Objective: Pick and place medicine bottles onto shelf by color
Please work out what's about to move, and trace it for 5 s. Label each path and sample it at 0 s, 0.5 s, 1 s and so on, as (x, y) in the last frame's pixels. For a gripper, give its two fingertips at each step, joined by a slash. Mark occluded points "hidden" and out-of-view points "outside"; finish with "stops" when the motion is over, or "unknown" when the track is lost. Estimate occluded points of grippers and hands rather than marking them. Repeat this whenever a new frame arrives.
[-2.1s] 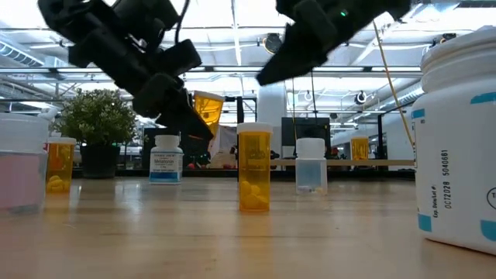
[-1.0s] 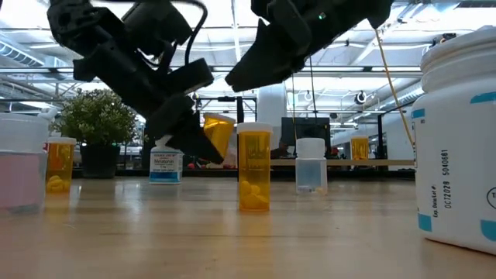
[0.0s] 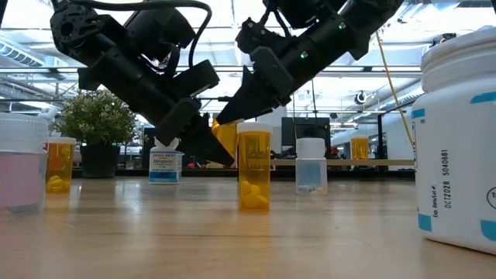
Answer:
amber pill bottle with white cap: (223, 138) (223, 138) (241, 126) (271, 102) (316, 68) (345, 69) (354, 92) (358, 112) (363, 125) (365, 127) (366, 137)
robot's left gripper: (229, 158)/(232, 163) (229, 158)/(232, 163) (232, 144)/(237, 147) (232, 141)/(238, 142) (232, 141)/(239, 141) (232, 141)/(239, 140) (234, 138)/(241, 135) (234, 138)/(241, 135) (234, 137)/(242, 135) stops
robot's right gripper: (221, 123)/(228, 124) (222, 123)/(227, 126) (234, 127)/(237, 129) (274, 87)/(272, 97) (317, 48)/(318, 58) (343, 55)/(348, 61) (347, 83)/(355, 87) (353, 108)/(363, 109) (356, 115)/(365, 115) (358, 116)/(367, 116) (357, 130)/(365, 129)

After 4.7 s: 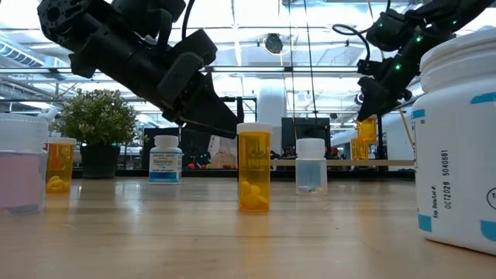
amber pill bottle with white cap: (367, 129) (365, 142) (364, 144) (363, 145) (363, 145) (363, 145) (364, 145) (366, 145) (368, 145) stops
robot's left gripper: (236, 135)/(244, 131) (236, 135)/(244, 131) (236, 135)/(244, 131) (236, 135)/(244, 131) (237, 134)/(245, 129) (242, 126)/(250, 120) (246, 120)/(256, 109) stops
robot's right gripper: (359, 120)/(367, 120) (358, 133)/(365, 132) (359, 138)/(366, 136) (356, 138)/(365, 136) (345, 123)/(356, 121) (341, 116)/(346, 116) (350, 136)/(352, 136) (362, 144)/(362, 144) (367, 146)/(367, 146) (371, 149)/(372, 148) (373, 150)/(373, 149)

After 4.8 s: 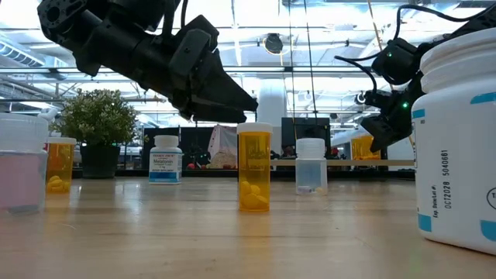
robot's left gripper: (246, 120)/(256, 109) (246, 120)/(256, 108) (246, 119)/(256, 107) (252, 85)/(259, 70) (223, 55)/(207, 24) (204, 49)/(176, 8) (246, 50)/(237, 31) (247, 69)/(247, 59) (239, 81)/(235, 76) (272, 64)/(277, 42) (295, 110)/(310, 98)
robot's right gripper: (372, 149)/(373, 149) (374, 149)/(374, 149) (360, 137)/(360, 137) (357, 121)/(357, 121) (355, 103)/(355, 103) (359, 95)/(359, 95) (357, 91)/(357, 91) (356, 89)/(356, 89) (349, 77)/(349, 77) stops

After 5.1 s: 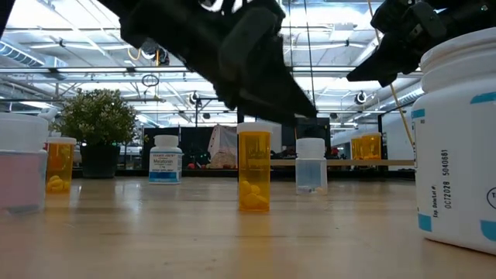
clear pill bottle with white cap: (311, 167) (311, 167) (311, 163) (309, 117) (297, 46) (291, 23) (289, 13) (291, 8) (292, 12) (295, 4) (295, 36)
robot's left gripper: (295, 123)/(312, 116) (307, 147)/(324, 145) (310, 147)/(319, 147) (315, 131)/(318, 129) (298, 28)/(295, 22) (289, 1)/outside outside outside (294, 0)/outside outside (276, 2)/outside
robot's right gripper: (349, 77)/(349, 78) (348, 76)/(348, 76) (348, 75)/(348, 75) (347, 76)/(347, 76) (343, 63)/(340, 68) (324, 18)/(303, 49) (304, 8)/(281, 43) (297, 1)/(278, 28) (295, 5)/(278, 27) (291, 1)/(281, 19) (282, 60)/(285, 66)

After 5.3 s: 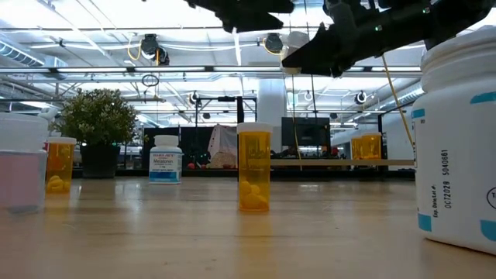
clear pill bottle with white cap: (295, 53) (297, 62) (299, 67) (299, 67) (299, 67) (300, 66) (303, 56) (308, 41) (309, 30) (308, 23) (314, 34)
robot's left gripper: (282, 25)/(293, 10) (294, 45)/(303, 37) (305, 52)/(311, 45) (306, 53)/(310, 49) (304, 57)/(308, 53) (305, 55)/(308, 52) (306, 49)/(309, 46) (311, 31)/(316, 26) (312, 16)/(316, 10) (304, 10)/(309, 5) (328, 32)/(333, 27)
robot's right gripper: (284, 67)/(286, 72) (288, 75)/(288, 80) (291, 80)/(289, 84) (291, 80)/(289, 84) (290, 78)/(289, 83) (291, 78)/(289, 83) (299, 67)/(297, 75) (337, 76)/(331, 84) (372, 52)/(363, 63) (374, 52)/(365, 59) (379, 59)/(370, 63)

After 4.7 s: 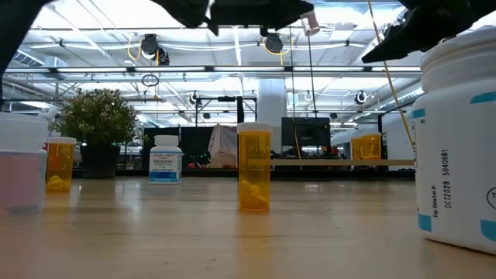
clear pill bottle with white cap: (308, 20) (318, 43) (328, 66) (335, 71) (340, 71) (347, 69) (351, 68) (351, 66) (349, 65) (348, 65) (342, 65)
robot's left gripper: (309, 11)/(314, 5) (333, 41)/(339, 36) (326, 62)/(332, 58) (340, 52)/(346, 46) (349, 47)/(355, 41) (345, 60)/(351, 54) (350, 59)/(357, 54) (344, 67)/(354, 59) (324, 90)/(335, 82) (301, 65)/(307, 59) (318, 52)/(331, 46)
robot's right gripper: (373, 55)/(364, 60) (384, 57)/(374, 62) (387, 48)/(381, 53) (361, 54)/(366, 55) (349, 64)/(358, 63) (346, 71)/(356, 71) (344, 78)/(352, 77) (344, 78)/(350, 77) (341, 73)/(346, 75) (341, 74)/(346, 75) (336, 68)/(340, 71)

